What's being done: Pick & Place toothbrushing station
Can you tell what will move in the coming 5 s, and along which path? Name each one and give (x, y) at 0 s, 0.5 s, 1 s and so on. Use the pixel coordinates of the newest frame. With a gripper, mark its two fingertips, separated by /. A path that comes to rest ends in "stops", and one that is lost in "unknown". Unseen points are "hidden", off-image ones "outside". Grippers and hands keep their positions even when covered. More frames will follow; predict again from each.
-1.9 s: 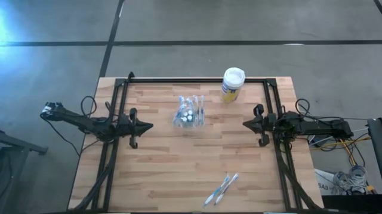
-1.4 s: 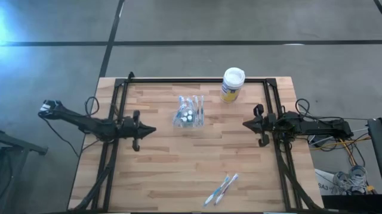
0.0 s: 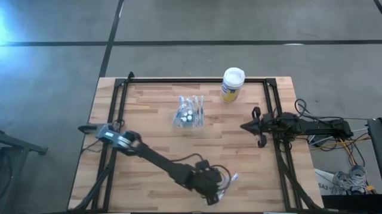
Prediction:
blue and white toothbrush: (217, 191) (217, 191) (216, 191) (215, 189) (212, 183) (195, 160) (173, 140) (158, 141) (144, 142) (139, 141) (140, 137)
purple and white toothbrush: (226, 189) (226, 189) (226, 189) (228, 192) (232, 198) stops
robot's left gripper: (218, 179)/(221, 186) (220, 180)/(223, 187) (222, 182)/(225, 189) (222, 184)/(224, 191) (220, 183)/(220, 183) (207, 151)/(207, 151) (170, 137)/(170, 137) (149, 135)/(149, 135) (143, 138)/(143, 138) (142, 140)/(142, 140) (143, 136)/(143, 136)
robot's right gripper: (241, 127)/(241, 126) (241, 130)/(241, 130) (241, 130)/(241, 130) (241, 130)/(241, 130) (243, 127)/(243, 127) (249, 120)/(249, 120) (247, 120)/(247, 120) (242, 119)/(242, 119) (239, 121)/(239, 121) stops

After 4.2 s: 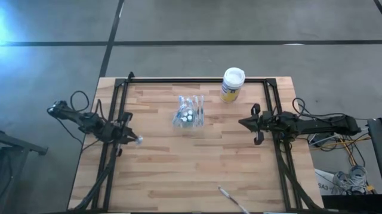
blue and white toothbrush: (138, 142) (139, 139) (141, 134) (144, 126) (155, 120) (166, 113) (174, 110) (176, 111) stops
robot's left gripper: (142, 141)/(142, 141) (143, 138)/(143, 138) (144, 133)/(144, 133) (146, 127)/(146, 127) (147, 124)/(147, 124) (159, 111)/(159, 111) (178, 103)/(178, 103) (184, 104)/(184, 104) (181, 108)/(181, 108) (177, 110)/(177, 111) (177, 110)/(177, 110)

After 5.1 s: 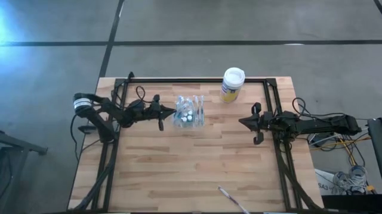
robot's left gripper: (177, 109)/(177, 110) (175, 107)/(175, 114) (166, 108)/(166, 114) (173, 139)/(173, 139) (206, 169)/(206, 170) (204, 160)/(204, 160) (174, 141)/(174, 143) (157, 134)/(157, 134) (158, 136)/(158, 137) stops
robot's right gripper: (239, 120)/(239, 120) (239, 120)/(239, 120) (239, 120)/(239, 120) (239, 120)/(239, 120) (239, 120)/(239, 120) (238, 124)/(238, 123) (228, 139)/(228, 139) (232, 162)/(232, 162) (229, 190)/(230, 188) (229, 203)/(233, 194) (229, 199)/(232, 191)

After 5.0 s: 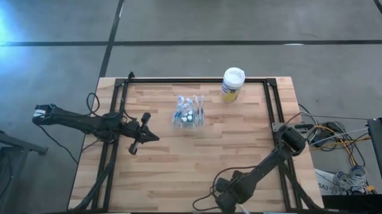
purple and white toothbrush: (235, 200) hidden hidden hidden (199, 141) (199, 140) (198, 140) (197, 144) (189, 138) (180, 133) (166, 133)
robot's left gripper: (158, 137)/(158, 138) (158, 138)/(158, 138) (158, 138)/(158, 139) (164, 143)/(163, 145) (180, 150)/(177, 156) (191, 152)/(189, 159) (192, 146)/(191, 154) (191, 150)/(191, 151) (192, 145)/(192, 146) (175, 134)/(175, 135) (162, 136)/(162, 137)
robot's right gripper: (229, 199)/(232, 191) (226, 179)/(226, 177) (212, 166)/(212, 165) (200, 157)/(200, 156) (196, 144)/(196, 144) (195, 144)/(195, 144) (193, 144)/(193, 144) (193, 146)/(192, 145) (195, 150)/(195, 148) (203, 154)/(203, 150) (194, 151)/(193, 144)

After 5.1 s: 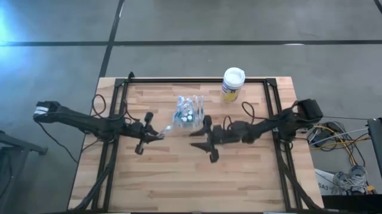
purple and white toothbrush: (163, 133) (167, 131) (167, 131) (167, 131) (180, 130) (202, 131) (220, 129) (220, 121) (205, 113) (197, 111) (197, 111)
robot's left gripper: (163, 136)/(162, 137) (167, 134)/(167, 135) (167, 134)/(167, 135) (167, 133)/(167, 134) (167, 134)/(165, 141) (158, 131)/(156, 138) (149, 131)/(149, 131) stops
robot's right gripper: (192, 145)/(191, 137) (175, 139)/(174, 128) (161, 138)/(161, 129) (165, 134)/(165, 132) (170, 136)/(169, 135) (196, 135)/(196, 134) (218, 132)/(218, 131) (220, 119)/(220, 118) (201, 109)/(202, 108) (196, 110)/(196, 110) (194, 114)/(197, 110)

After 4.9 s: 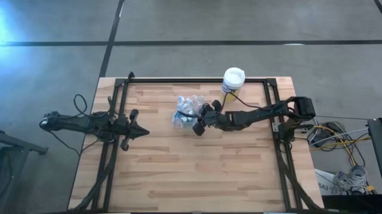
robot's left gripper: (150, 133)/(150, 133) (150, 132)/(150, 132) (145, 125)/(145, 125) (140, 124)/(140, 124) (140, 123)/(140, 123) (146, 132)/(146, 132) (148, 132)/(148, 132) stops
robot's right gripper: (194, 114)/(197, 111) (197, 110)/(202, 104) (212, 118)/(213, 113) (232, 118)/(232, 118) (243, 117)/(243, 117) stops

